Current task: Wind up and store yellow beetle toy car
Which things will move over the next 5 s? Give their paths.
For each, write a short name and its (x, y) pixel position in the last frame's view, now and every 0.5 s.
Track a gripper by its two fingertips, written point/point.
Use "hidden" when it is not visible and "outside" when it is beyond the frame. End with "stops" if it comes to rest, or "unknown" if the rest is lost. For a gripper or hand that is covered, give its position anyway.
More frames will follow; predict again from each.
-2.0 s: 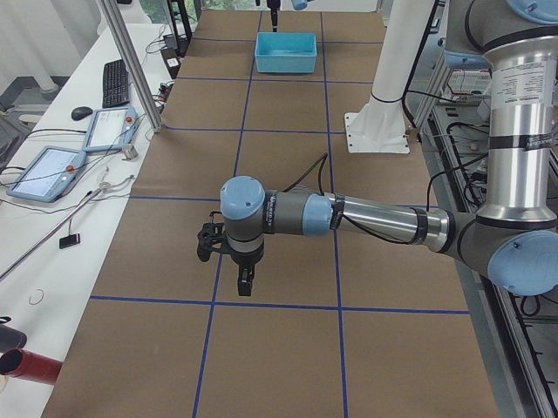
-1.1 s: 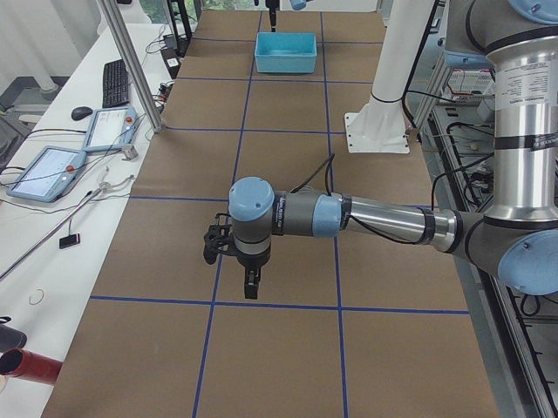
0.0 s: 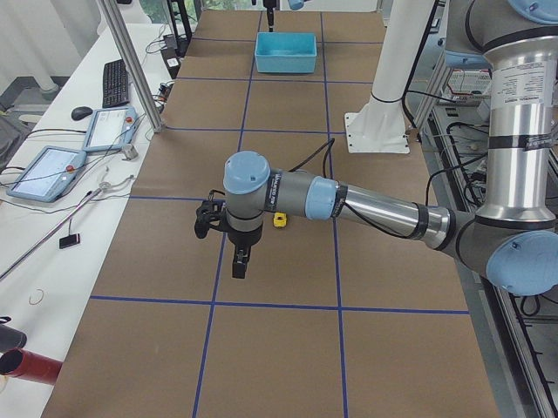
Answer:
robot's left gripper: (240, 275)/(247, 245) (241, 238)/(252, 213) (243, 199)/(262, 182) (241, 181)/(267, 175) (261, 169)/(285, 168) (273, 178)/(297, 178) (273, 192)/(297, 191) (269, 202)/(292, 201) (269, 206)/(292, 204) stops
robot's right gripper: (270, 33)/(269, 26) (270, 31)/(269, 24) (272, 26)/(272, 19) (273, 19)/(274, 12) (275, 12)/(277, 5) stops

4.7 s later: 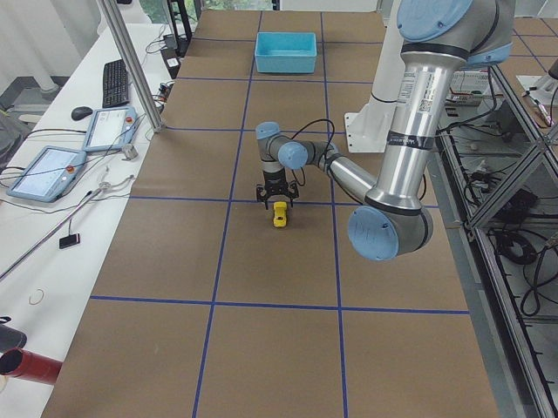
robot's left gripper: (268, 209)/(291, 207) (269, 209)/(291, 207) (270, 210)/(293, 207) (272, 211)/(294, 209) (275, 213)/(295, 210) (277, 212)/(294, 210) (282, 212)/(293, 211) (282, 209)/(293, 208) (278, 205)/(289, 205) stops

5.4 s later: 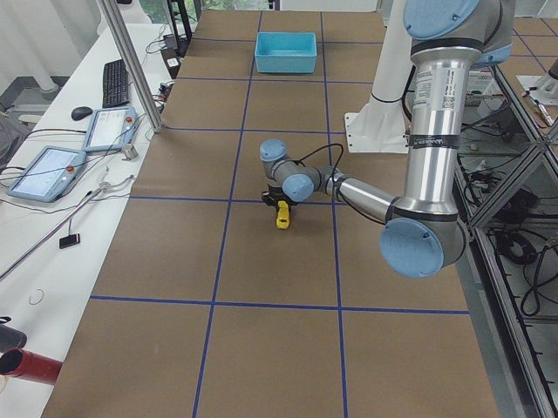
yellow beetle toy car: (282, 215) (285, 222) (286, 229) (286, 236) (285, 245) (286, 252) (288, 256) (291, 242) (295, 175) (299, 108) (301, 78)
robot's left gripper: (279, 211)/(289, 211) (281, 218)/(291, 218) (282, 224)/(293, 224) (280, 231)/(291, 231) (281, 239)/(292, 240) (282, 246)/(293, 247) (282, 256)/(294, 256) (276, 260)/(301, 259) (275, 258)/(300, 257) (267, 245)/(292, 241) (254, 244)/(279, 235)

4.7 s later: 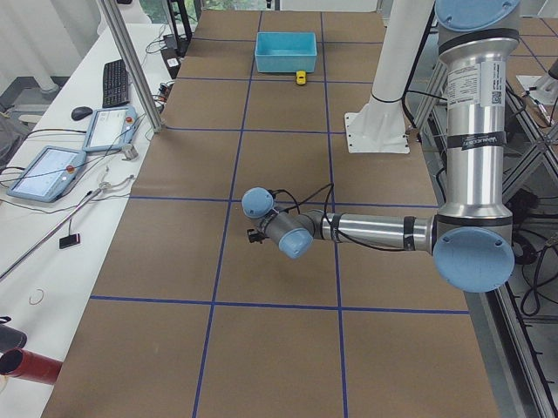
robot's left gripper: (262, 241)/(286, 235) (248, 251)/(271, 238) (236, 281)/(253, 258) (236, 304)/(244, 275) (245, 293)/(247, 264) (256, 296)/(254, 266) (257, 293)/(254, 263) (261, 301)/(257, 271) (262, 304)/(258, 274) stops
robot's right gripper: (268, 9)/(269, 2) (265, 9)/(266, 2) (258, 14)/(257, 7) (259, 23)/(255, 16) (273, 50)/(263, 43) (289, 62)/(275, 57) (300, 67)/(284, 66) (304, 75)/(287, 74) (309, 76)/(293, 76) (311, 79)/(295, 80) (310, 81)/(295, 81)

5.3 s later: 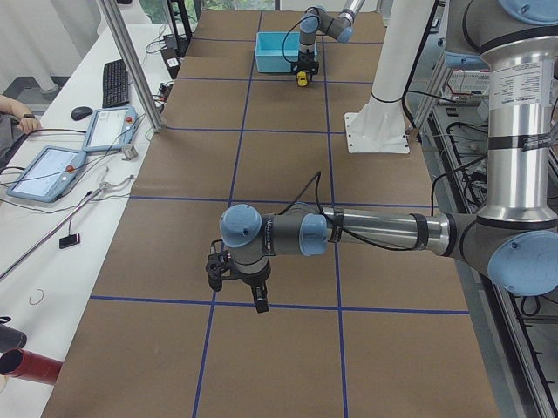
yellow beetle toy car: (302, 79) (301, 67) (300, 55) (299, 44) (292, 43) (287, 43) (289, 46) (289, 47) (288, 50) stops
robot's right gripper: (309, 81)/(295, 81) (306, 81)/(297, 81) (307, 70)/(298, 69) (303, 48)/(293, 48) (296, 35)/(287, 35) (290, 47)/(281, 47) (291, 49)/(283, 50) (292, 50)/(283, 51) (291, 54)/(283, 54) (294, 54)/(282, 55) (291, 41)/(276, 40)

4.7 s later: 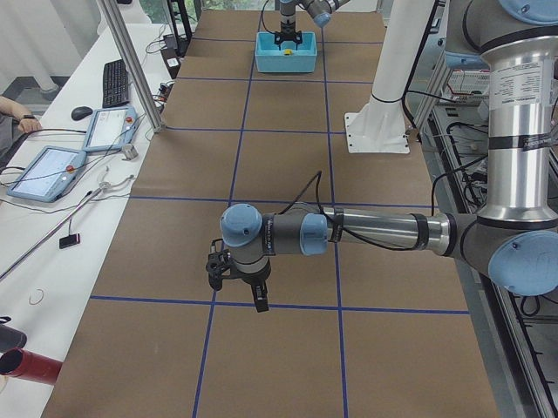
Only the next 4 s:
robot's right gripper: (295, 50)/(280, 51) (288, 29)/(273, 27) (286, 11)/(278, 4) (285, 3)/outside outside (277, 3)/outside (275, 10)/(278, 4) (268, 10)/(271, 3) (268, 11)/(271, 4)

